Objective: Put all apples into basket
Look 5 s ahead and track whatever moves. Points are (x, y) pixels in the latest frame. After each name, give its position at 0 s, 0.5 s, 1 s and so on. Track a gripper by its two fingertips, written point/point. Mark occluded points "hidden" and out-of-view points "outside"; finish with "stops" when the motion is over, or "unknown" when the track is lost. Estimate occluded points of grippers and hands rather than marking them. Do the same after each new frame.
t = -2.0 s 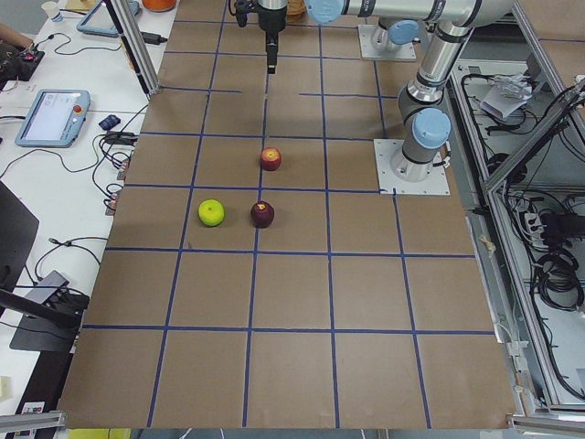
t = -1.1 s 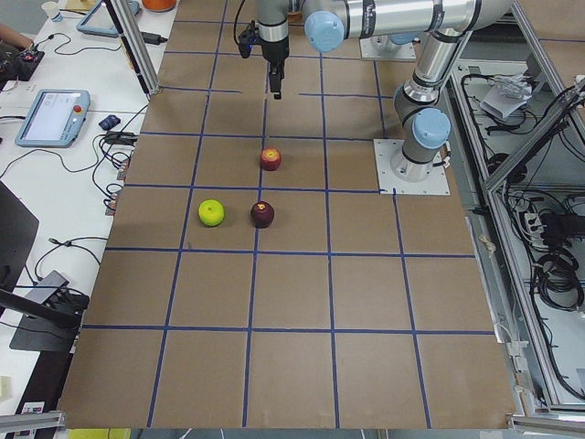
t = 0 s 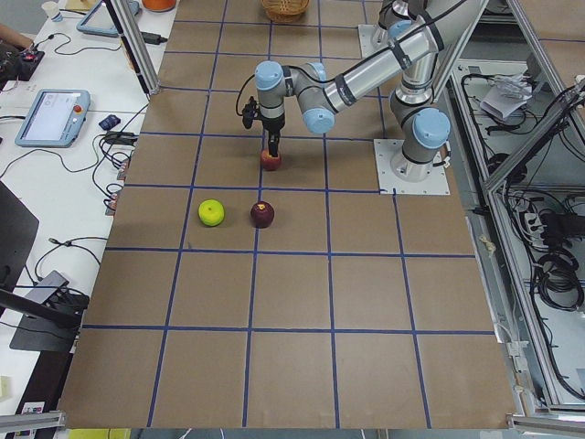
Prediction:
red-yellow apple: (271, 159) (271, 159) (269, 154) (263, 136) (260, 113) (259, 84) (258, 88) stops
robot's left gripper: (276, 156)/(278, 137) (272, 163)/(275, 144) (271, 166)/(274, 147) (269, 161)/(269, 146) (263, 113)/(259, 99) (263, 92)/(260, 78) (259, 94)/(257, 79) (246, 107)/(245, 90) (249, 164)/(250, 144) (257, 206)/(260, 184) (259, 222)/(262, 199)
robot's right gripper: outside outside outside outside outside outside outside outside (251, 39)/(254, 29) (253, 82)/(257, 70) (256, 95)/(258, 82)

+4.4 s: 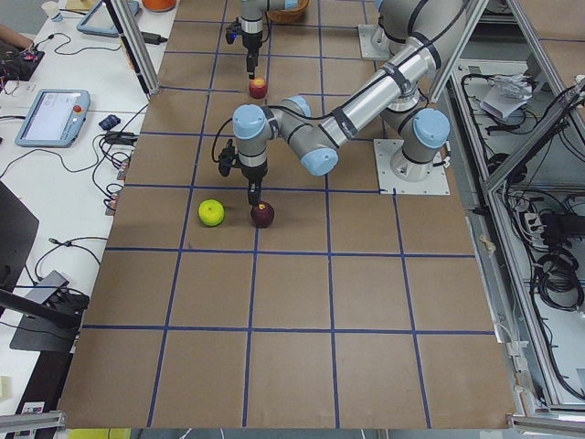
red-yellow apple: (258, 88) (258, 89) (258, 89) (255, 80) (250, 56) (245, 33) hidden hidden hidden hidden hidden
dark red apple: (262, 214) (262, 214) (262, 214) (260, 207) (256, 190) (252, 173) (254, 136) (257, 95) (258, 88) stops
robot's left gripper: (256, 202)/(259, 180) (259, 221)/(262, 198) (258, 224)/(261, 201) (260, 225)/(263, 202) (259, 222)/(261, 203) (250, 189)/(252, 171) (250, 129)/(248, 113) (258, 100)/(255, 86) (262, 94)/(258, 80) (255, 93)/(251, 75) (236, 126)/(235, 105)
robot's right gripper: (252, 78)/(256, 66) (256, 94)/(258, 81) (257, 98)/(259, 84) (256, 97)/(258, 85) (251, 90)/(253, 79) (243, 45)/(245, 35) outside outside outside outside outside

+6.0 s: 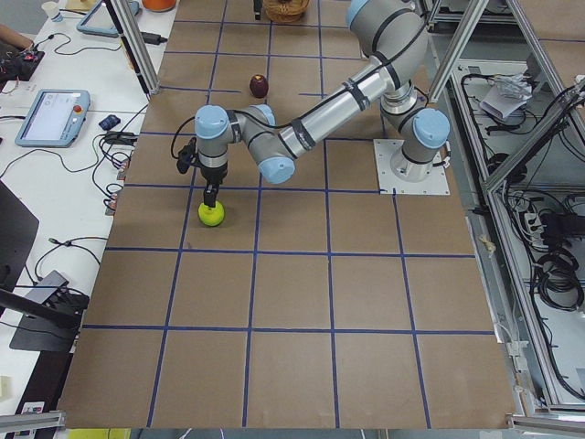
dark red apple: (259, 86) (259, 86) (259, 86) (259, 86) (257, 79) (256, 72) hidden hidden hidden hidden hidden
green apple: (211, 212) (211, 212) (211, 213) (210, 213) (209, 211) (214, 186) (230, 131) (245, 84) (258, 82) (263, 83) (263, 83)
robot's left gripper: (213, 206)/(219, 184) (211, 218)/(218, 196) (213, 224)/(218, 201) (210, 224)/(215, 201) (209, 224)/(213, 202) (209, 202)/(213, 181) (225, 136)/(224, 117) (250, 93)/(246, 78) (264, 90)/(260, 76) (262, 90)/(257, 73) (253, 87)/(248, 70)
robot's right gripper: (259, 22)/(260, 10) (253, 69)/(259, 57) (256, 85)/(261, 73) (258, 94)/(263, 81) (258, 93)/(262, 82) (257, 56)/(262, 46) (270, 14)/(271, 4) (286, 0)/outside outside outside outside

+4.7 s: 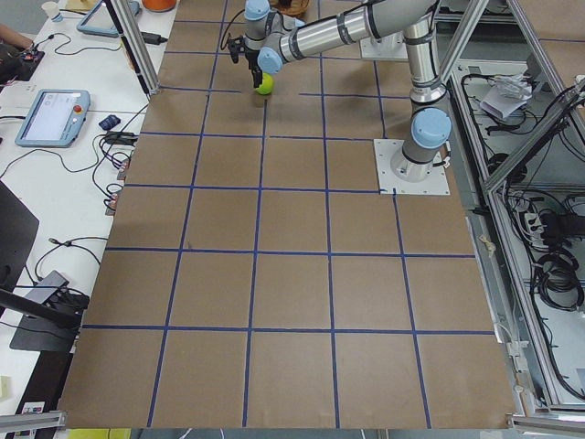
robot's left gripper: (257, 88)/(252, 71) (255, 88)/(252, 69) (275, 75)/(271, 56) (281, 77)/(277, 58) stops
robot's right gripper: outside outside (275, 18)/(274, 9) (264, 45)/(268, 36) (255, 74)/(260, 63) (258, 88)/(262, 76) (261, 92)/(264, 79) (257, 80)/(260, 68) (262, 35)/(262, 24) (276, 6)/outside (285, 1)/outside

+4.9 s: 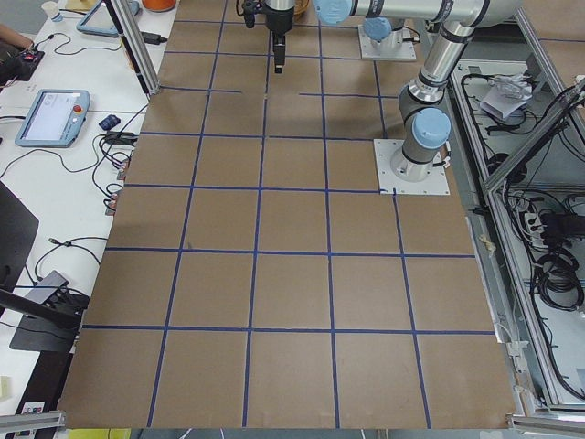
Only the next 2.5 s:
robot's right gripper: outside (284, 3)/outside outside outside outside outside

